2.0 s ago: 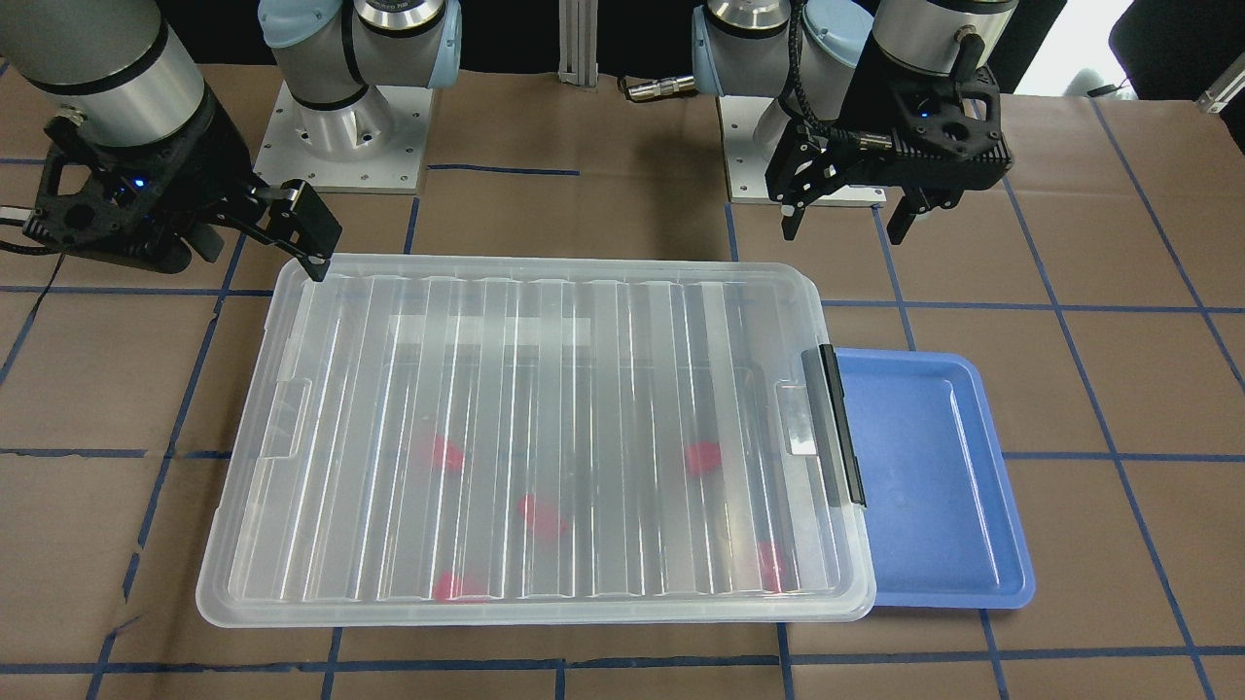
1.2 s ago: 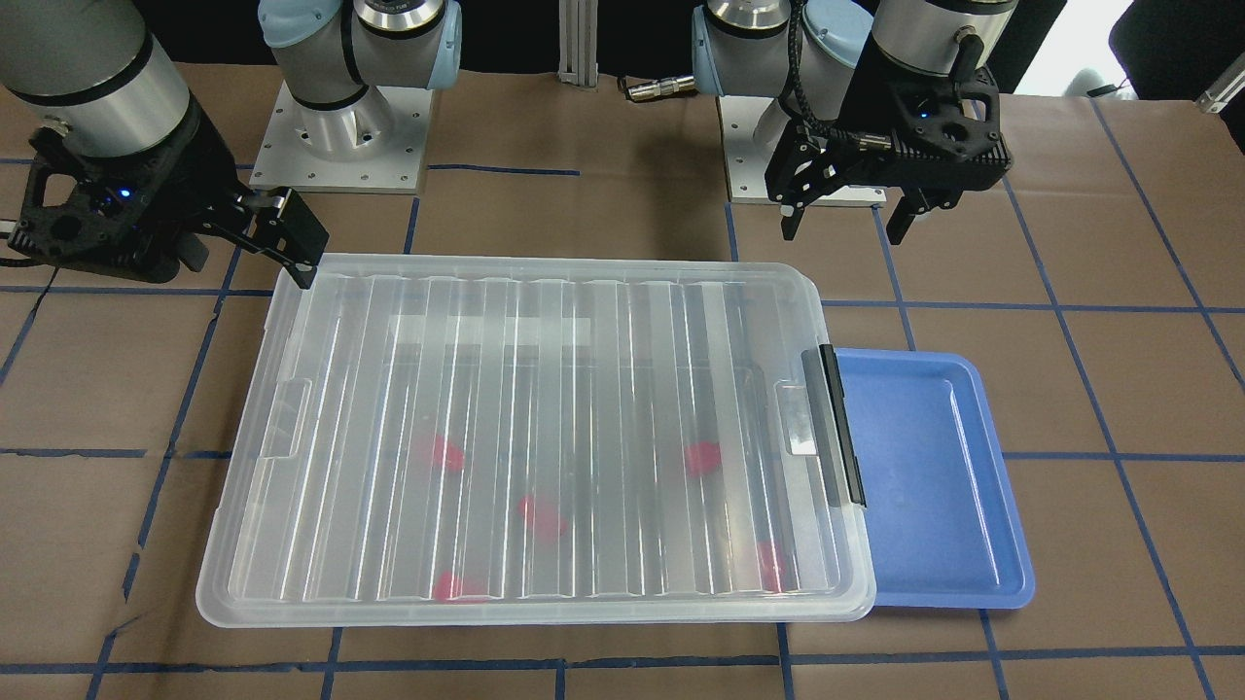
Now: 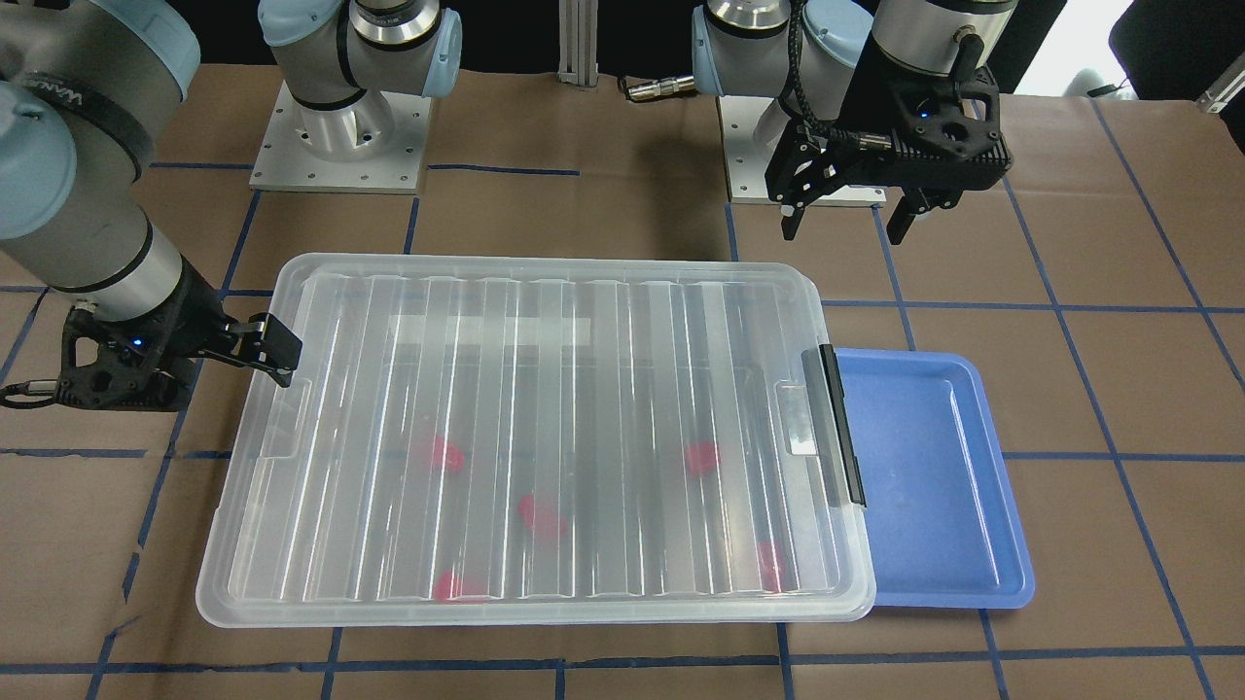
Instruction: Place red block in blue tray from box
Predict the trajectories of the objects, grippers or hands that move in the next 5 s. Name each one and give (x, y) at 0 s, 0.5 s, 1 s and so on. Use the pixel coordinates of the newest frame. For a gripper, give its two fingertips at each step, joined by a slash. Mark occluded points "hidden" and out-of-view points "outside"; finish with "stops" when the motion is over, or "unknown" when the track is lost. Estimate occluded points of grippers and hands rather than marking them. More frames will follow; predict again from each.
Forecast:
clear plastic box lid: (541, 437) (541, 437) (493, 435) (444, 433) (385, 432) (340, 431) (315, 430) stops
robot's left gripper: (886, 239)/(790, 234) (887, 239)/(791, 234) (886, 238)/(790, 233) (886, 238)/(790, 233) (887, 239)/(791, 233) (873, 253)/(779, 230) (846, 290)/(780, 230) (808, 336)/(786, 261) (759, 410)/(748, 335) (729, 459)/(720, 392) (698, 469)/(691, 407)
robot's right gripper: (285, 376)/(196, 374) (277, 381)/(191, 378) (258, 377)/(171, 376) (199, 372)/(109, 371) (131, 360)/(38, 358) (78, 347)/outside (52, 336)/outside (102, 318)/(2, 300) (201, 295)/(112, 272) (217, 285)/(129, 261) (235, 279)/(146, 256)

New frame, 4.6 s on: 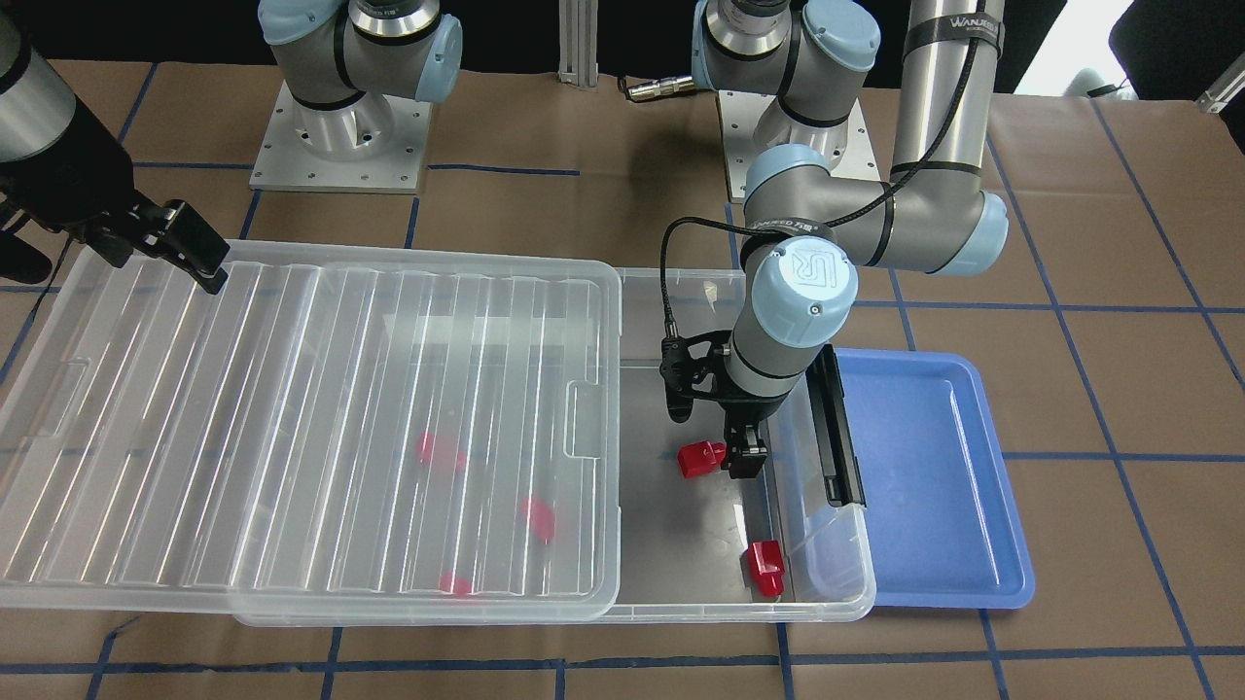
clear plastic box lid: (315, 430) (315, 430) (315, 430) (315, 430) (315, 430) (315, 430) (315, 430) (315, 430) (315, 430) (325, 430) (371, 434)
red block: (702, 459) (700, 453) (712, 443) (755, 421) (818, 404) (929, 397) (924, 429) (907, 454) (899, 461) stops
robot's left gripper: (726, 461)/(716, 394) (697, 470)/(690, 408) (695, 461)/(692, 428) (728, 453)/(722, 427) (827, 417)/(816, 387) (936, 413)/(924, 383) (933, 447)/(923, 420) (901, 465)/(894, 440) (903, 479)/(890, 436) (932, 454)/(907, 385) (956, 370)/(924, 293)
robot's right gripper: (217, 285)/(129, 260) (241, 278)/(151, 255) (287, 273)/(197, 249) (323, 264)/(232, 243) (324, 266)/(232, 245) (312, 271)/(220, 250) (200, 281)/(104, 266) outside outside (16, 341)/outside (83, 363)/(3, 357)

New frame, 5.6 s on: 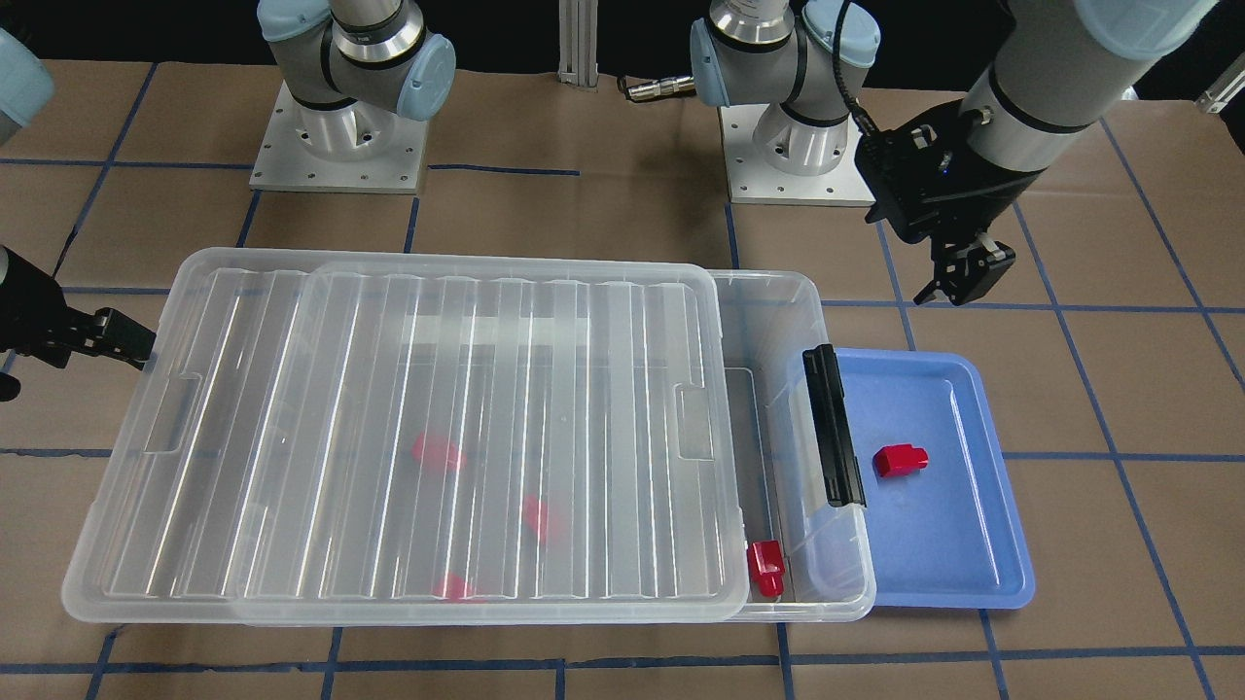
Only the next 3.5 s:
clear plastic box lid: (422, 437) (470, 437) (504, 437) (538, 437) stops
robot's left gripper: (918, 297)/(871, 224) (874, 263)/(791, 221) (872, 234)/(780, 228) (880, 213)/(787, 211) stops
robot's right gripper: (149, 365)/(68, 360) (209, 369)/(126, 365) (248, 370)/(167, 368) (229, 363)/(141, 360) (247, 306)/(149, 296) (297, 260)/(195, 244) (309, 249)/(207, 234) (309, 250)/(208, 234)

